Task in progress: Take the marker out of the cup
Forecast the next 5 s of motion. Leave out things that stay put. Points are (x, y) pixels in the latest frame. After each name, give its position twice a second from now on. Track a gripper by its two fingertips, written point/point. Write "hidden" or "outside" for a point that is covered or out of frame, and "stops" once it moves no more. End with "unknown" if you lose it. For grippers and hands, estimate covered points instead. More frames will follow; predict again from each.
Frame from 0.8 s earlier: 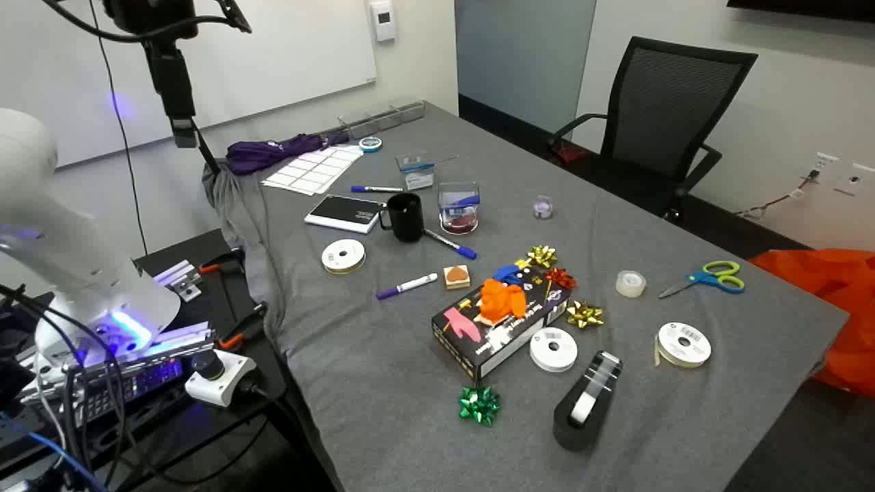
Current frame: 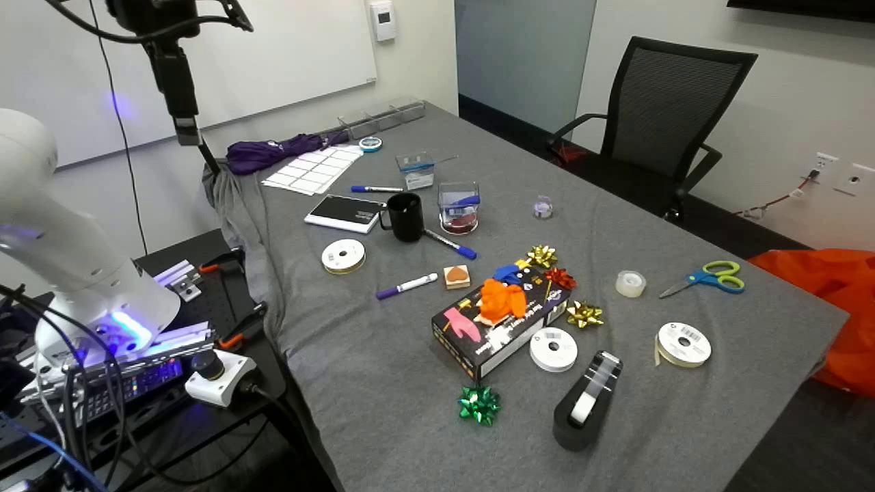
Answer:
gripper: (192, 142)/(180, 115) (238, 124)/(223, 91) (314, 125)/(298, 90) (365, 135)/(351, 102) (378, 138)/(364, 107) (389, 154)/(374, 122) (409, 174)/(393, 142) (423, 193)/(408, 164) (426, 209)/(409, 180) (425, 214)/(407, 185) (420, 220)/(406, 196)

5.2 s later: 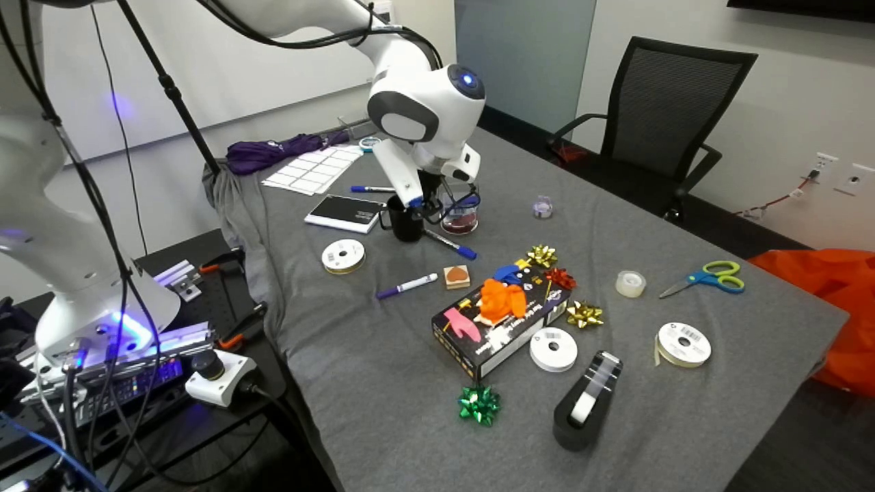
white marker with black cap: (403, 212) (405, 212) (400, 202) (378, 160) hidden hidden (466, 131) (493, 145) (505, 174) (517, 203) (525, 224)
gripper: (417, 219)/(406, 201) (413, 210)/(409, 205) (405, 203)/(402, 198) (382, 165)/(379, 159) (382, 135)/(379, 129) (427, 105)/(425, 99) (464, 133)/(462, 127) (489, 145)/(488, 140) (503, 160)/(502, 149) (505, 162)/(502, 138) (487, 159)/(483, 133)

